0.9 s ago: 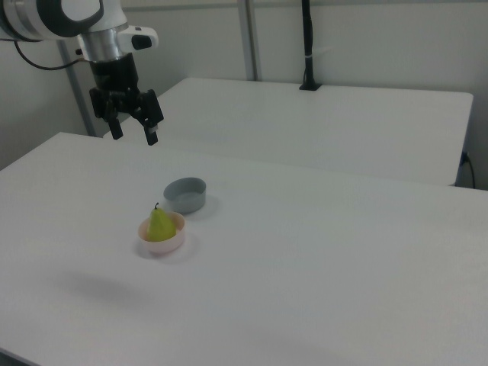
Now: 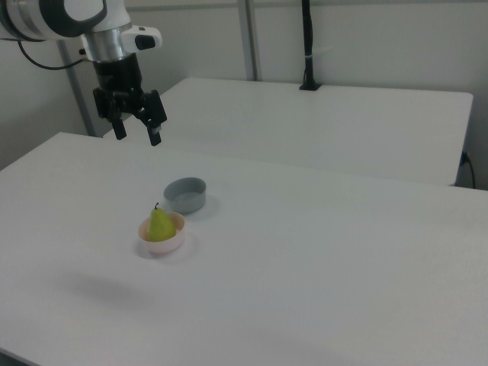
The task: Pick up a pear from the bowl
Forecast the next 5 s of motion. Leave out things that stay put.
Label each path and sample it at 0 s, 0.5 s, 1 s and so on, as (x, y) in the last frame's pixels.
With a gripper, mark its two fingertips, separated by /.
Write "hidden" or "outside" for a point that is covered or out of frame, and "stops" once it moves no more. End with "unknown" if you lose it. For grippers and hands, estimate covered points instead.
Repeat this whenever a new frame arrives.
green pear: (161, 226) (161, 226) (161, 226) (161, 226) (161, 226) (161, 226) (161, 226) (159, 218) (163, 199) (198, 206) (232, 212)
gripper: (156, 143)/(125, 137) (159, 144)/(125, 142) (159, 169)/(125, 168) (163, 200)/(131, 199) (169, 222)/(139, 221) (173, 228)/(146, 228) (172, 228)/(148, 228) (173, 220)/(149, 220) (164, 188)/(139, 187) (192, 179)/(167, 176) (250, 200)/(223, 196)

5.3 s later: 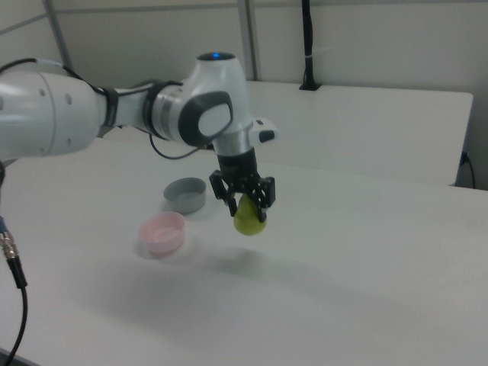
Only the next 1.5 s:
green pear: (249, 216) (253, 226) (257, 237) (260, 245)
gripper: (264, 220)/(238, 216) (273, 244)/(248, 239) (277, 241)/(244, 236) (264, 209)/(229, 204)

